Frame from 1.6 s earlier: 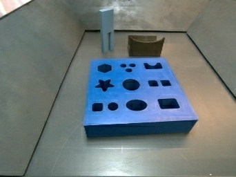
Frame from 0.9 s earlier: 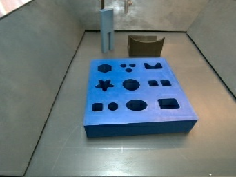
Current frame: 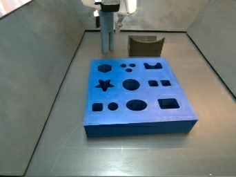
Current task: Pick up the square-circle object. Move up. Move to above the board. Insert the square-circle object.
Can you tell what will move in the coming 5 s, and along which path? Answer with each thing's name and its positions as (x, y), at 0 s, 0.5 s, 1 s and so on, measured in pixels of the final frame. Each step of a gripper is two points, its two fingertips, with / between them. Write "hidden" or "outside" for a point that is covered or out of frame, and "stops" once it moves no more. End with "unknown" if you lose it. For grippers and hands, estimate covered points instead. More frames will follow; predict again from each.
light blue two-pronged square-circle peg: (107, 30) (106, 30) (106, 29) (106, 28) (106, 26) (108, 18) (110, 7) (114, 1) (113, 1) (111, 2) (109, 2)
gripper: (117, 34)/(100, 29) (114, 31)/(97, 26) (109, 27)/(102, 25) (109, 27)/(102, 25) (109, 27)/(101, 24) (109, 13)/(101, 12) outside outside outside outside outside

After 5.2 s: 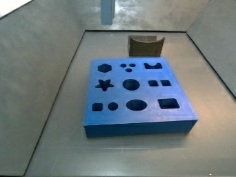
light blue two-pronged square-circle peg: (107, 2) (107, 4) (108, 9) (108, 16) (107, 24) (105, 39) (97, 59) (96, 66) (102, 67) (105, 69) (104, 73)
gripper: outside outside outside (112, 2)/outside (106, 10)/(102, 5) (99, 37)/(101, 29) (90, 54)/(94, 44) (91, 65)/(92, 55) (104, 60)/(103, 52) (101, 65)/(101, 56) (100, 71)/(100, 61)

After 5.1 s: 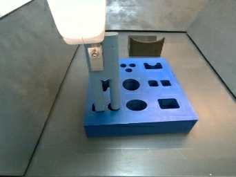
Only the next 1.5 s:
light blue two-pronged square-circle peg: (103, 74) (101, 81) (99, 87) (97, 94)
blue board with shaped holes: (136, 95) (135, 95) (133, 96) (132, 97)
gripper: (100, 70)/(100, 61) (95, 72)/(96, 63) (91, 87)/(91, 75) (93, 97)/(93, 84)

